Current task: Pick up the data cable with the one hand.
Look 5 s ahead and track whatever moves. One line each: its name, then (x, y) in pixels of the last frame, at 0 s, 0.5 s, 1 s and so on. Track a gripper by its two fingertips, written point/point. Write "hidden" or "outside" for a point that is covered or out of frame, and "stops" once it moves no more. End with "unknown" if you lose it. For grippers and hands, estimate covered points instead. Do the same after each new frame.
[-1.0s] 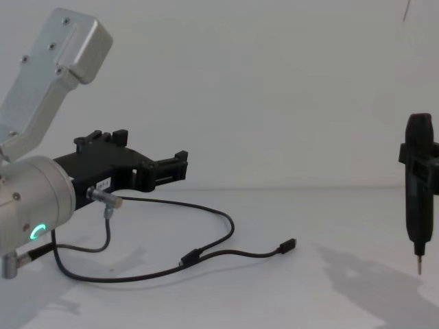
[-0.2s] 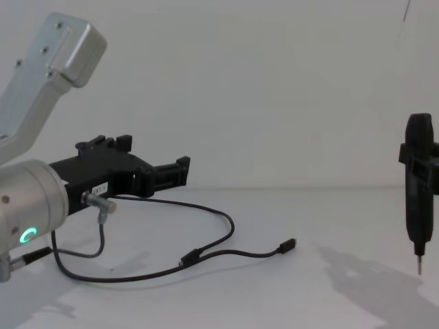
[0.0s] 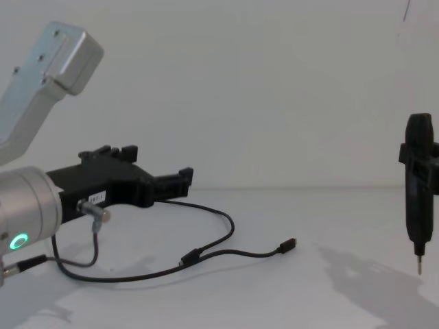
black data cable: (165, 238) (165, 238) (165, 238) (165, 238) (165, 238) (165, 238) (166, 236) (165, 229) (165, 222) stops
black voltage tester pen: (419, 186) (419, 186) (419, 186) (419, 186) (419, 186) (419, 186) (419, 186) (419, 186) (413, 178) (382, 138) (347, 118)
left gripper: (189, 175)/(132, 152) (195, 224)/(150, 196) (200, 256)/(167, 223) (213, 264)/(185, 231) (228, 271)/(206, 240) (234, 269)/(221, 250) (228, 256)/(223, 249) (218, 234)/(216, 230) (215, 220)/(213, 216) (215, 216)/(213, 211) (215, 214)/(213, 210)
right gripper: (403, 154)/(423, 151) (403, 154)/(423, 151) (403, 154)/(423, 151) (403, 154)/(423, 151) (403, 154)/(423, 151) (403, 154)/(423, 151) (403, 154)/(423, 151) (403, 153)/(423, 151) (398, 145)/(418, 142) (369, 106)/(391, 105) (337, 85)/(359, 86)

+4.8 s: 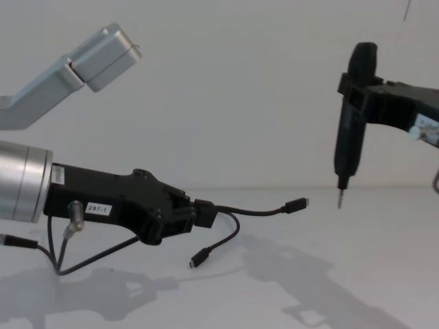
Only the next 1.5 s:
black voltage tester pen: (354, 117) (338, 119) (325, 122) (321, 125)
right gripper: (343, 84)/(365, 84) (327, 87)/(349, 88) (315, 90)/(336, 92) (312, 94)/(333, 96)

